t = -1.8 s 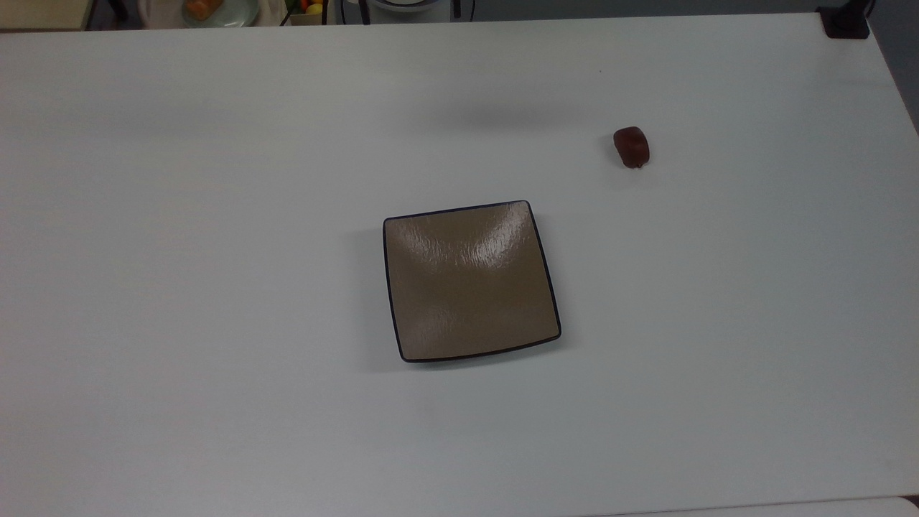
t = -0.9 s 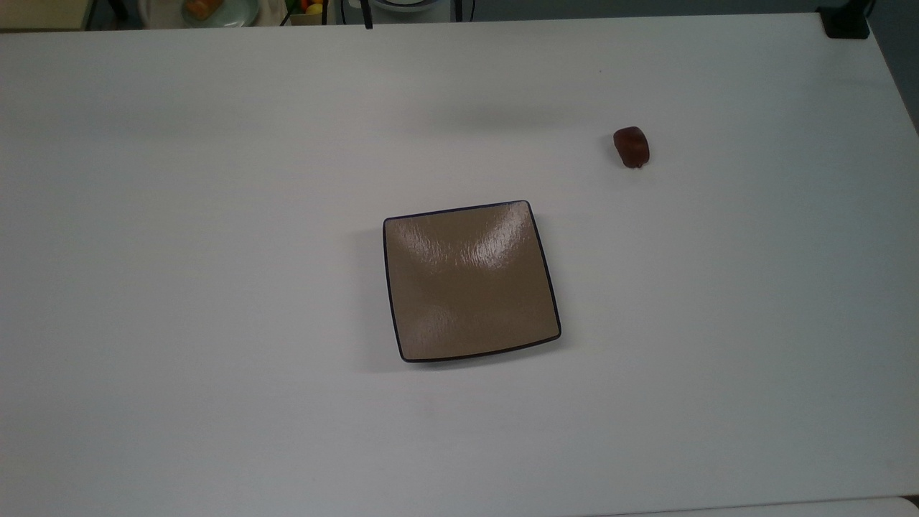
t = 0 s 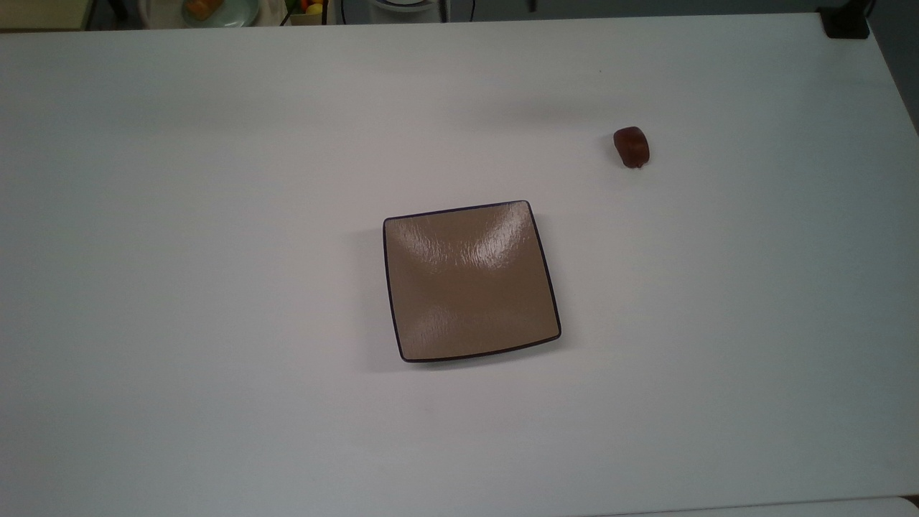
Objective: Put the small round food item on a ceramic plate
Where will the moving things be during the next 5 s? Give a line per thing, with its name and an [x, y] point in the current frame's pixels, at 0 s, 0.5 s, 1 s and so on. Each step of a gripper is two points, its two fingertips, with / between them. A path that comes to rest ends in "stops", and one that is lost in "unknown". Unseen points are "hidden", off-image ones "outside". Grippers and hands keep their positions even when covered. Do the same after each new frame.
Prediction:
small reddish-brown date: [632, 146] [632, 146] [632, 146] [632, 146] [632, 146] [632, 146] [631, 146] [629, 148] [628, 150] [613, 138] [556, 108]
gripper: [449, 16]/[529, 7] outside [584, 21]/[651, 10] [591, 73]/[653, 61] [601, 108]/[661, 99] [603, 132]/[660, 124] [597, 146]/[650, 138] [611, 146]/[639, 142] [617, 148]/[636, 145] [600, 138]/[622, 136] [538, 102]/[562, 97]

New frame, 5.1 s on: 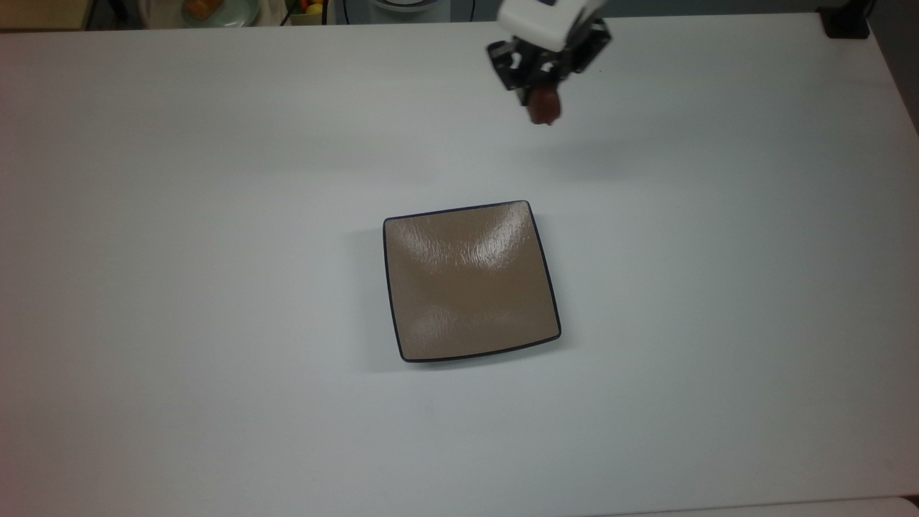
small reddish-brown date: [543, 102] [493, 134] [470, 189] [464, 244] [470, 276] [474, 293] stops
gripper: [522, 98]/[546, 93] [464, 127]/[489, 121] [445, 197]/[470, 191] [447, 245]/[471, 240] [453, 278]/[477, 272] [455, 290]/[483, 283] [439, 291]/[501, 276] [422, 218]/[491, 203] [370, 60]/[449, 54] outside [364, 4]/outside

